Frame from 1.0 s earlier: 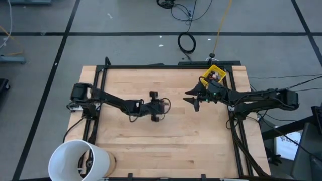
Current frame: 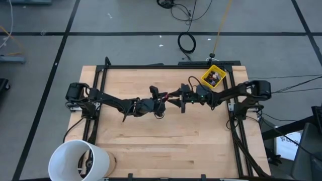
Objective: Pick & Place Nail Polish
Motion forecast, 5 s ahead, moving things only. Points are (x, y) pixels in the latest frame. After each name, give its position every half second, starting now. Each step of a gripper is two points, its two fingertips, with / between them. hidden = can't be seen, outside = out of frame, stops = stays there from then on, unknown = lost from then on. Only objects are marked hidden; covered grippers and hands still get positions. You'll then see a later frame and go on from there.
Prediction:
red nail polish bottle: (166, 98) (166, 98) (166, 99) (173, 94) (180, 89) (187, 85) (196, 82) (204, 80) (207, 79) stops
robot's left gripper: (168, 93)/(168, 96) (168, 95)/(169, 97) (168, 95)/(169, 98) (168, 94)/(169, 99) (168, 97)/(171, 110) (163, 100)/(164, 113) (159, 94)/(158, 105) (157, 91)/(157, 102) (150, 86)/(149, 97) (134, 87)/(134, 98) (131, 88)/(131, 99)
robot's right gripper: (167, 100)/(168, 95) (163, 99)/(164, 94) (163, 98)/(163, 96) (163, 99)/(163, 97) (166, 95)/(166, 93) (183, 85)/(184, 84) (204, 78)/(206, 77) (209, 78)/(212, 77) (203, 80)/(207, 78) (210, 85)/(213, 80) (207, 84)/(210, 81)

